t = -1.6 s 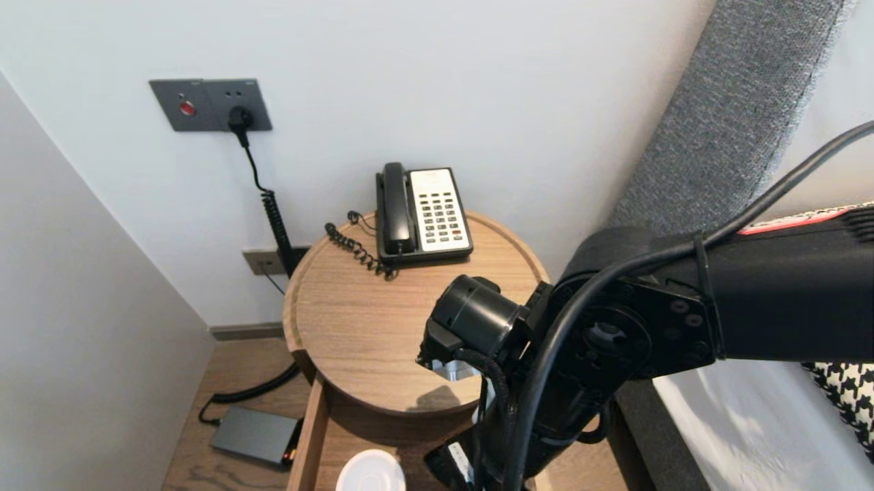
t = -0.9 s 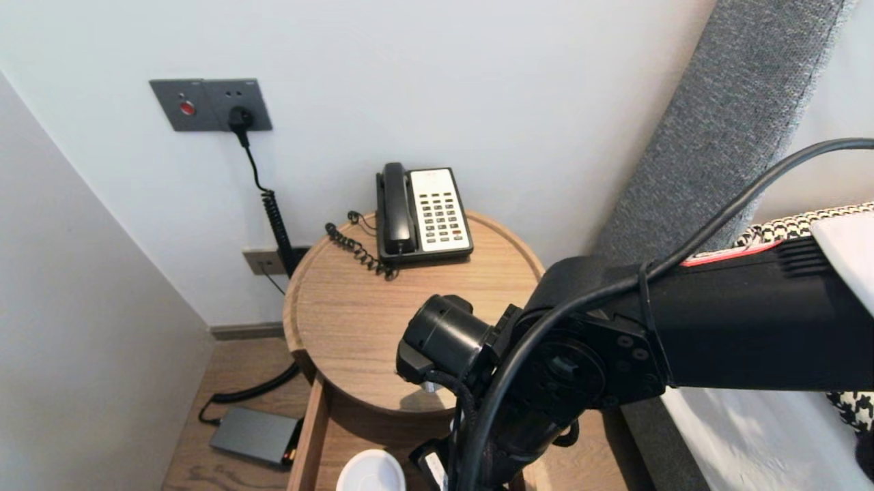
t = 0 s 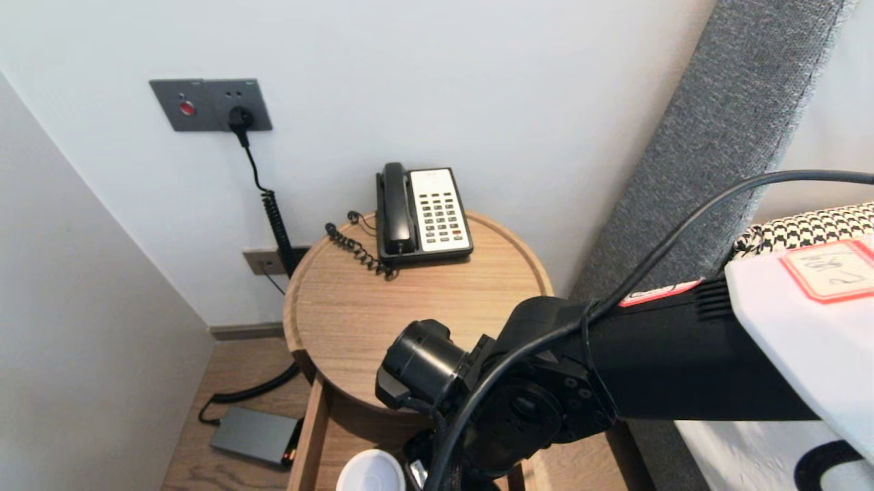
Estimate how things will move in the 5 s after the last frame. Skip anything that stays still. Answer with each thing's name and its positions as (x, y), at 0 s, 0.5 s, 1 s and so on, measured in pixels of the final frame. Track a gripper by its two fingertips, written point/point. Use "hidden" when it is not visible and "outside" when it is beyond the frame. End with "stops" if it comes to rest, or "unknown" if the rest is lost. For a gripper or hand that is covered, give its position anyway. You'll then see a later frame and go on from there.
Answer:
robot's right gripper: (431, 488)/(463, 460) (425, 475)/(457, 450) (417, 463)/(449, 439) (406, 457)/(438, 434) (400, 444)/(432, 423) (398, 441)/(429, 422) (400, 458)/(432, 436) (404, 451)/(436, 430) (405, 447)/(436, 427) (407, 452)/(438, 432) (408, 454)/(438, 433)

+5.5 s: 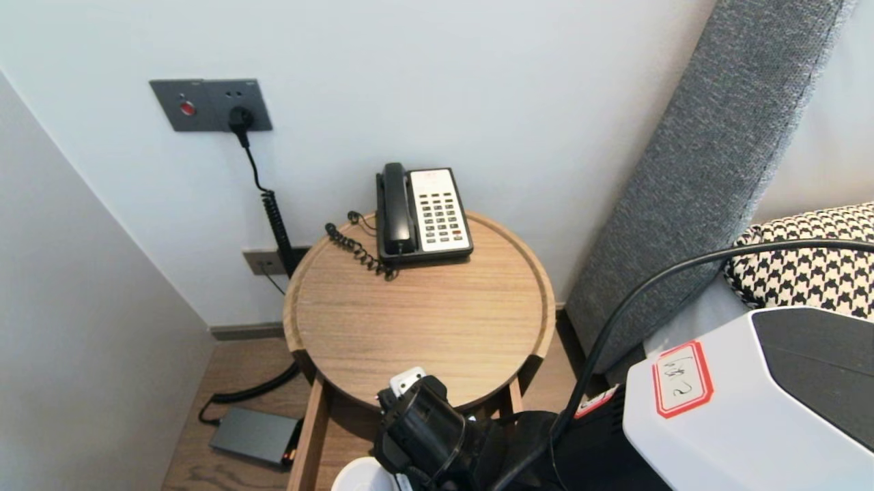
robot's right gripper: (404, 459)/(445, 430) (396, 459)/(452, 420) (406, 463)/(469, 419) (449, 448)/(480, 427) (488, 416)/(490, 415) (523, 364)/(526, 364) (542, 371)/(544, 371) (574, 464)/(576, 463) outside outside outside

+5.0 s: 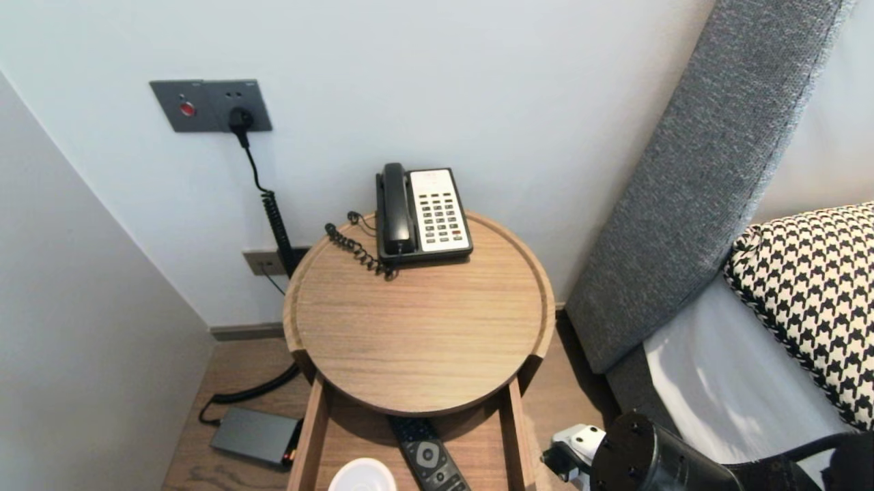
wooden nightstand drawer: (414, 458) (413, 450) (414, 436) (415, 424) (416, 411) (417, 401) stops
white round container: (363, 488) (361, 473) (370, 432) hidden hidden hidden hidden hidden hidden hidden hidden
black remote control: (429, 460) (433, 453) (449, 432) hidden hidden hidden hidden hidden hidden hidden hidden
robot's right gripper: outside outside (524, 473)/(526, 472) (507, 427)/(509, 427) (508, 407)/(511, 407) (510, 408)/(512, 407) (507, 394)/(509, 393) (510, 402)/(513, 402) (598, 452)/(600, 451) (700, 379)/(703, 379) (848, 295)/(853, 294)

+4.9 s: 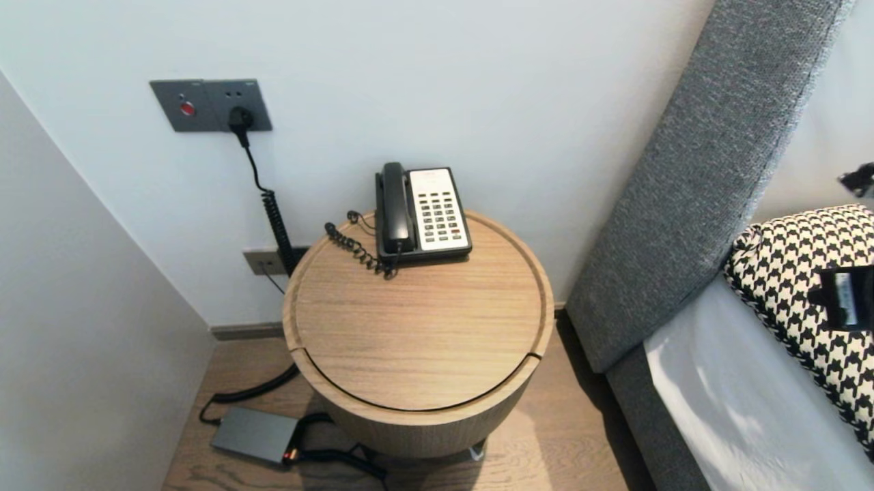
robot's right gripper: (819, 299)/(823, 299) outside outside outside outside outside outside outside stops

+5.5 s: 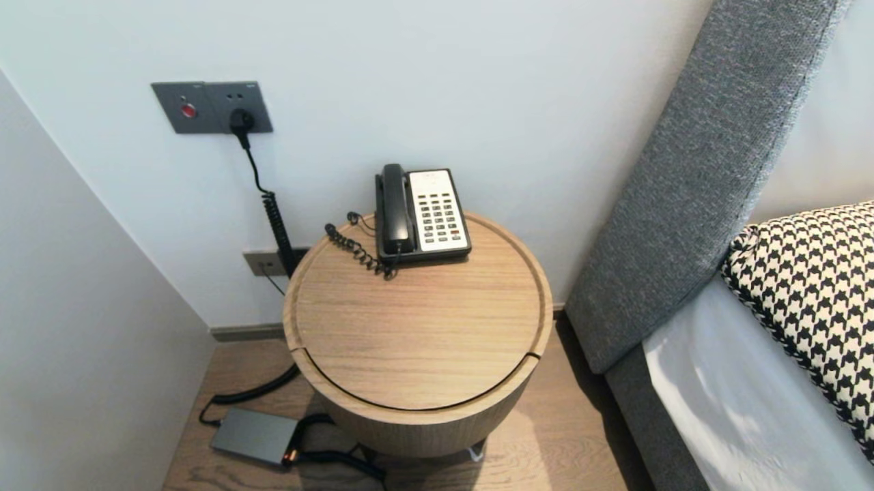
wooden nightstand drawer: (417, 398) (417, 398) (417, 398) (417, 398) (417, 398) (417, 398) (417, 398) (417, 398) (417, 398) (416, 406) (415, 430)
robot's left gripper: outside outside outside outside (82, 400)/(83, 399) (221, 367)/(222, 366) (317, 358)/(318, 357) (335, 371)/(337, 370) (342, 379)/(343, 379) (338, 391)/(339, 390) (328, 412)/(330, 412)

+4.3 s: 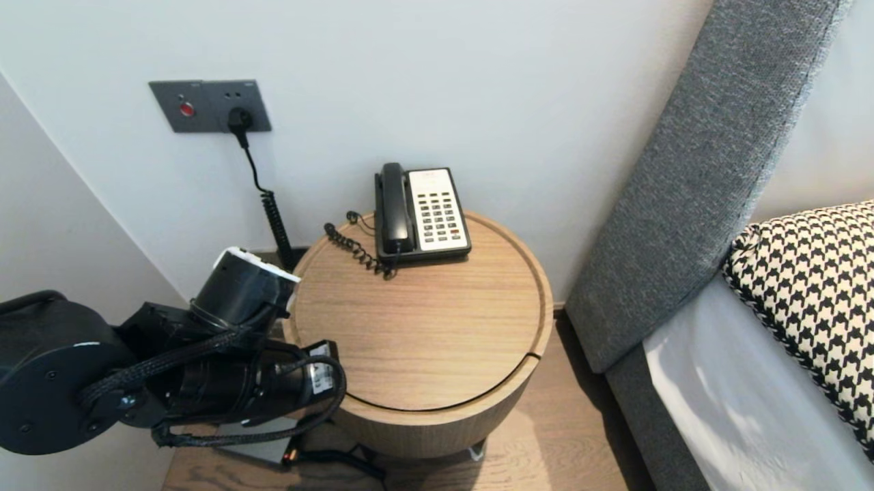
wooden nightstand drawer: (417, 398) (415, 422) (415, 435) (415, 440) (415, 446) (414, 453) stops
white round container: hidden (371, 411) (370, 422) (370, 433) (367, 453) (363, 477) (362, 485) stops
black remote control: hidden (451, 409) (450, 422) (449, 434) (442, 445) (433, 454) (429, 459) stops
robot's left gripper: (341, 387)/(342, 386) (331, 407)/(332, 406) (331, 426)/(332, 425) (340, 462)/(342, 461) outside outside outside outside outside (356, 490)/(358, 490) outside

